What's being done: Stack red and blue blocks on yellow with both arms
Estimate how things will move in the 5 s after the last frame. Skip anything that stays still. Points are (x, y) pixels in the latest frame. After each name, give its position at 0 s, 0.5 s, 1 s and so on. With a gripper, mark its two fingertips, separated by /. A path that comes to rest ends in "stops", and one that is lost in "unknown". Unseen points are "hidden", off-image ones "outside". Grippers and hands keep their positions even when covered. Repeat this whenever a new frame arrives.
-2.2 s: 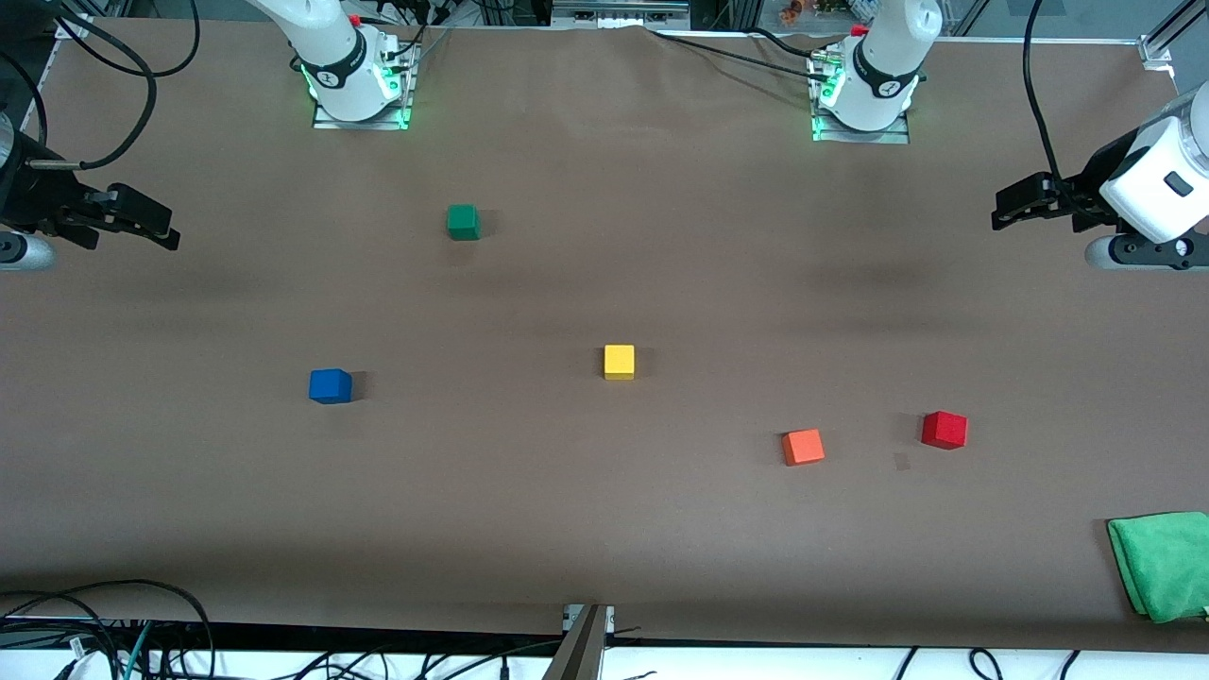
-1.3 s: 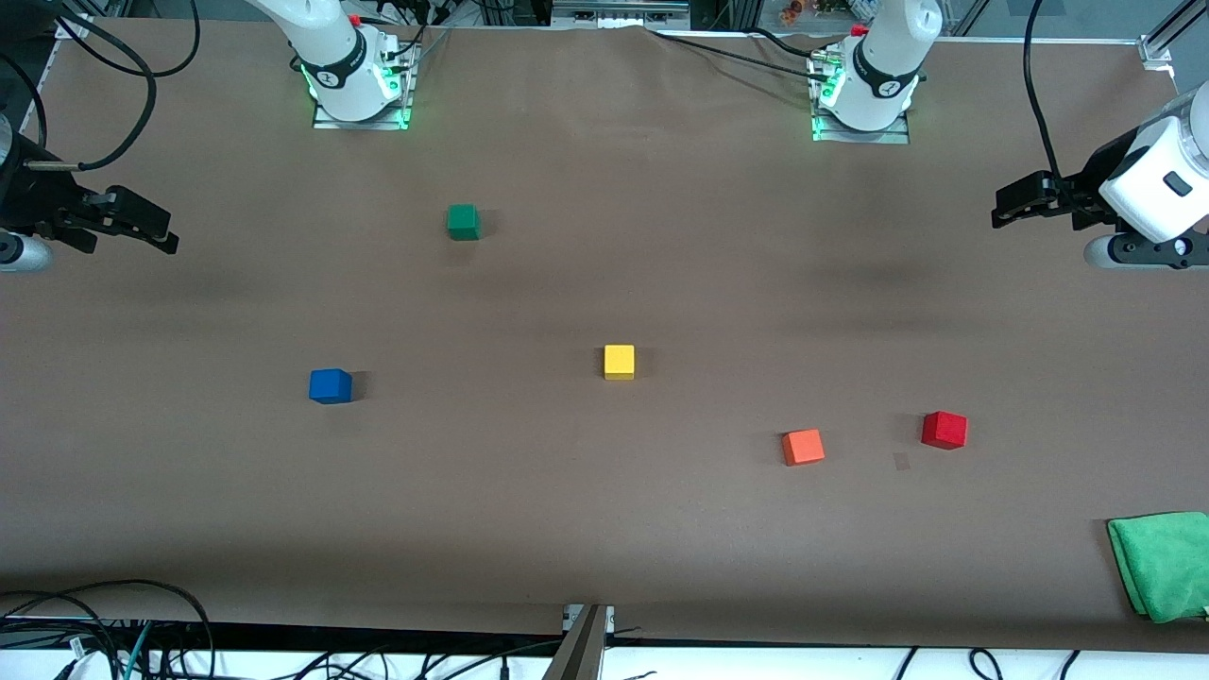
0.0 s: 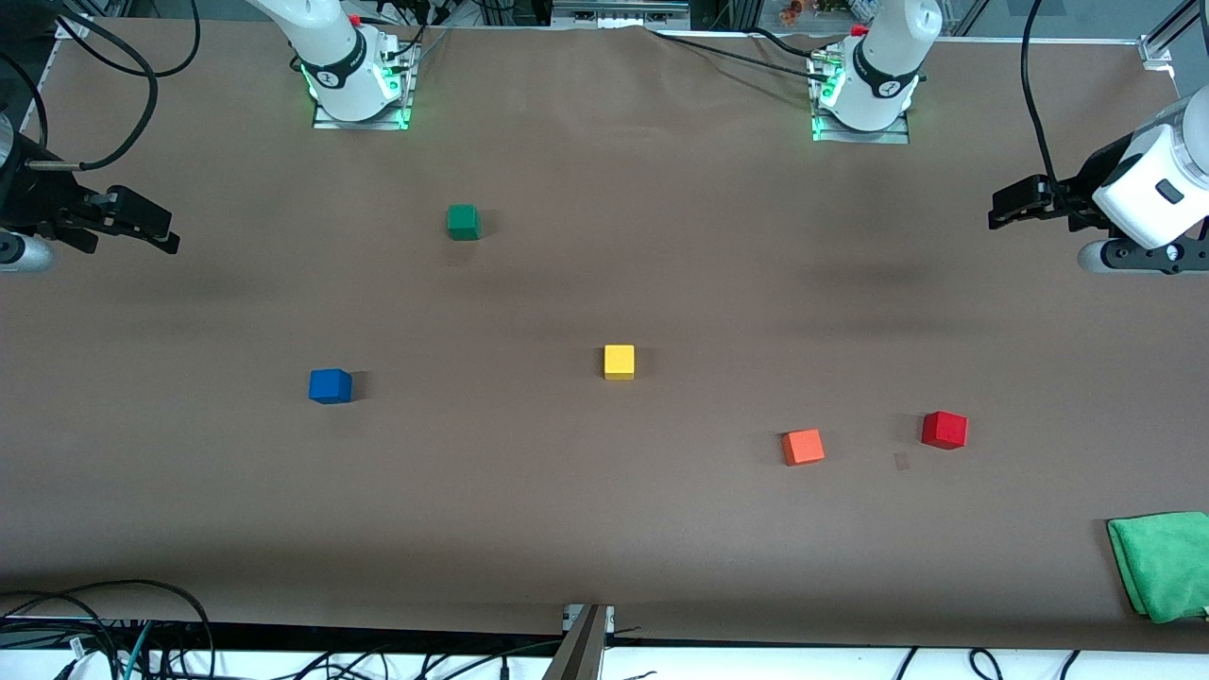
robot's left gripper: (992, 221)/(1065, 223) (992, 221)/(1065, 223) (991, 222)/(1064, 224) (969, 272)/(1038, 275) (963, 321)/(1028, 325) (959, 367)/(1021, 373) (945, 402)/(1003, 409) (939, 415)/(996, 422) (936, 425)/(992, 431) (928, 436)/(983, 442) (930, 437)/(983, 442)

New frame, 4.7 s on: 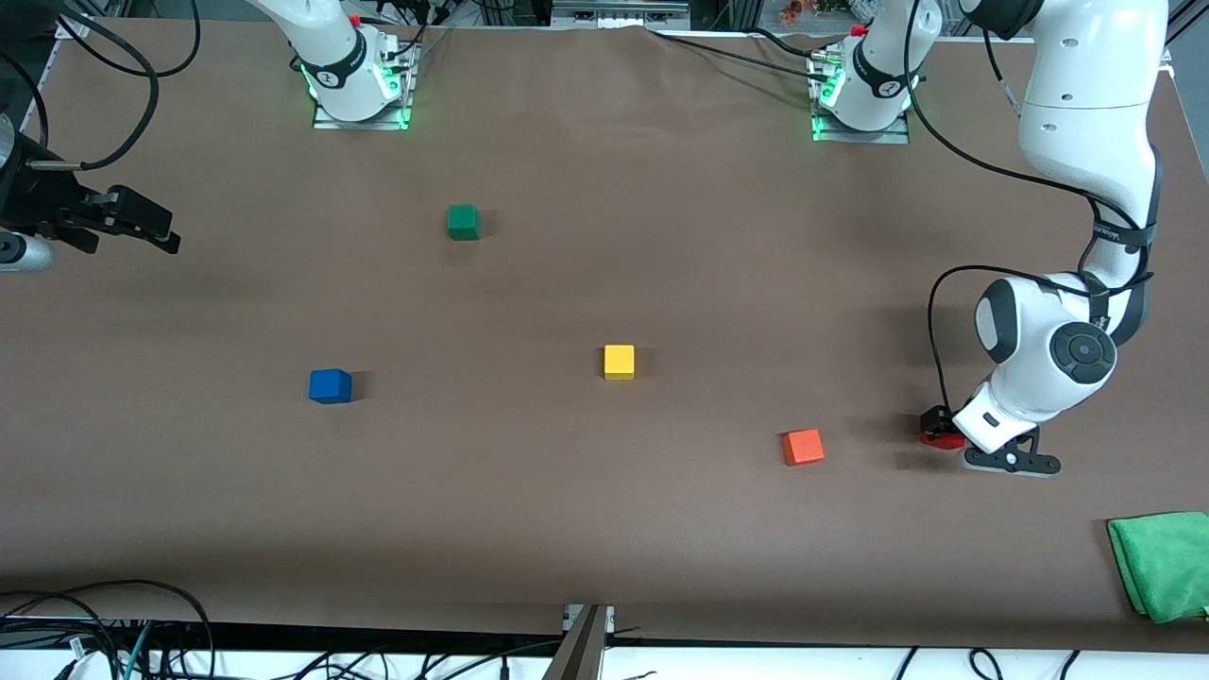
red block: (944, 431) (944, 431) (944, 431) (944, 431) (945, 427) (942, 414) (891, 375) (781, 347) (685, 334) (625, 342) (621, 351)
robot's left gripper: (929, 436)/(984, 442) (930, 437)/(983, 442) (913, 436)/(965, 440) (913, 437)/(958, 440) (922, 439)/(953, 440) (929, 433)/(961, 432) (880, 390)/(914, 383) (769, 364)/(800, 348) (674, 338)/(700, 316) (630, 356)/(654, 334) (619, 359)/(641, 337)
robot's right gripper: (98, 246)/(173, 247) (98, 246)/(173, 247) (98, 246)/(173, 247) (98, 246)/(173, 247) (98, 246)/(173, 247) (97, 246)/(172, 247) (93, 246)/(168, 247) (92, 245)/(167, 247) (92, 246)/(167, 247) (98, 263)/(171, 265) (115, 281)/(187, 284)

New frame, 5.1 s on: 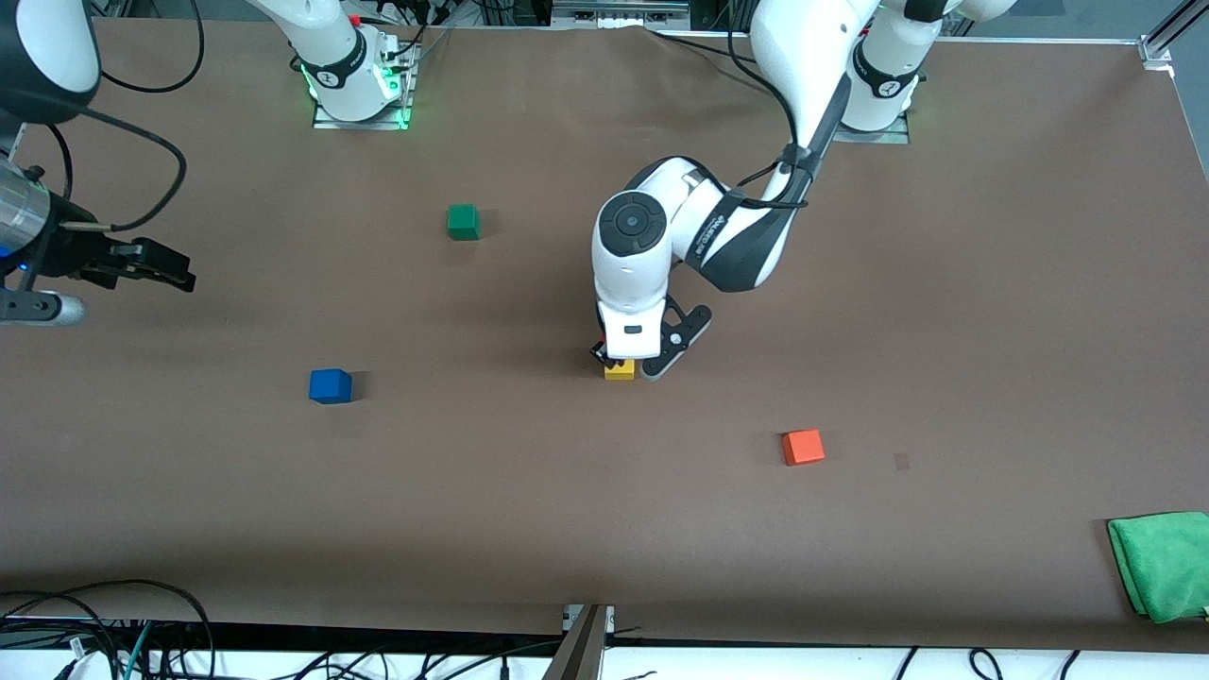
blue block: (331, 385) (331, 385) (331, 385) (331, 385) (331, 385) (331, 385) (331, 385) (326, 384) (306, 380) (298, 377) (293, 376)
robot's right gripper: (118, 282)/(189, 285) (169, 315)/(235, 318) (226, 371)/(286, 371) (269, 389)/(323, 386) (283, 394)/(334, 391) (303, 397)/(351, 395) (316, 398)/(345, 396) (308, 398)/(338, 395) (284, 396)/(316, 391) (273, 392)/(306, 388) (271, 392)/(304, 387)

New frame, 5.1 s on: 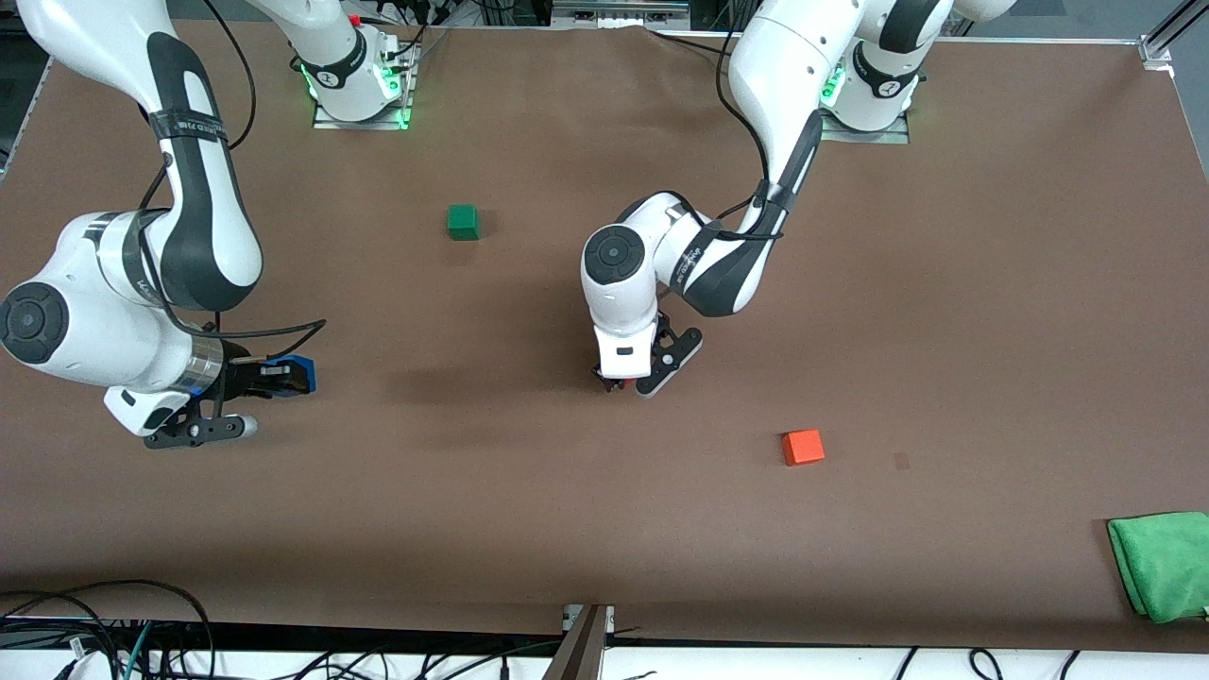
blue block: (293, 376) (293, 376) (318, 370) (344, 363) (426, 348) (533, 336) (614, 333) (627, 340) stops
robot's left gripper: (617, 382)/(647, 353) (606, 379)/(643, 344) (592, 351)/(636, 312) (632, 283)/(689, 249) (796, 229)/(872, 212) (999, 208)/(1082, 204) (1062, 243)/(1140, 244) (978, 283)/(1050, 288) (973, 272)/(1045, 275) (1012, 232)/(1090, 234) (1027, 236)/(1104, 236)
robot's right gripper: (270, 392)/(303, 387) (270, 392)/(303, 387) (271, 391)/(304, 387) (312, 382)/(345, 380) (398, 362)/(432, 363) (497, 348)/(531, 352) (582, 341)/(614, 349) (600, 348)/(632, 357) (603, 358)/(634, 366) stops

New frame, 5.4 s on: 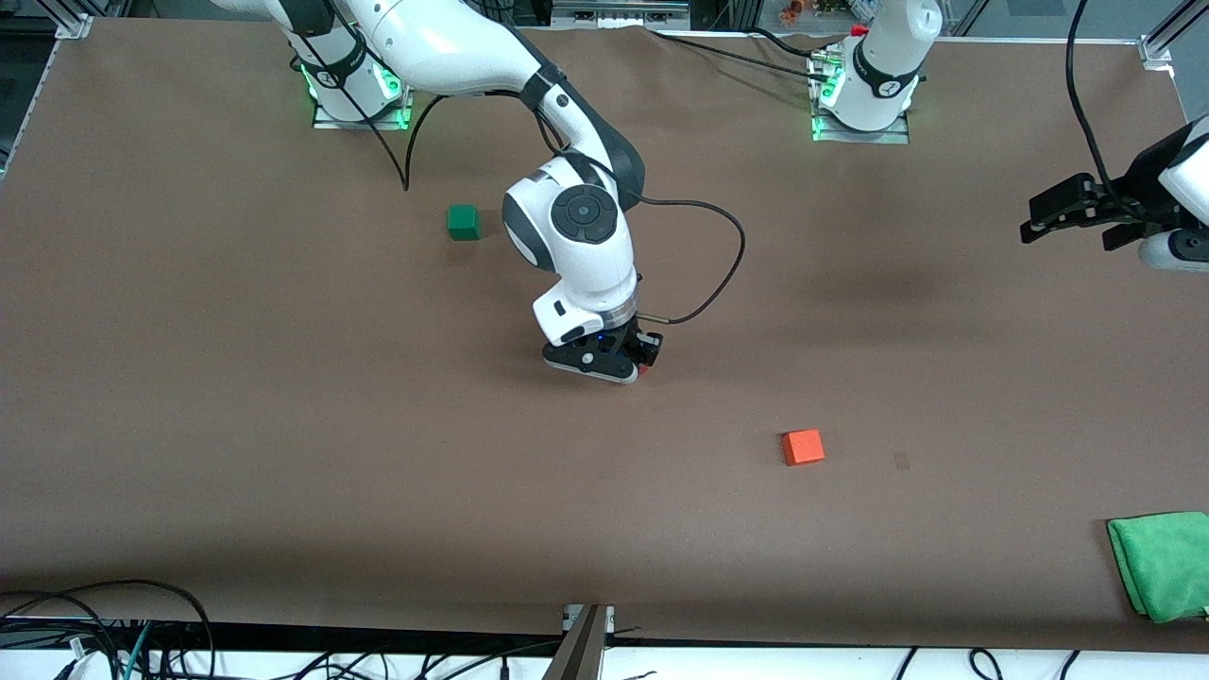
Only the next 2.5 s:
robot's left gripper: (1023, 236)/(1099, 242) (999, 239)/(1075, 249) (1005, 241)/(1080, 249) (990, 241)/(1065, 251) (974, 240)/(1049, 252) (981, 249)/(1054, 255)
robot's right gripper: (604, 360)/(635, 368) (604, 358)/(640, 367) (591, 355)/(644, 368) (488, 358)/(547, 381) (318, 314)/(384, 333) (168, 244)/(237, 253)

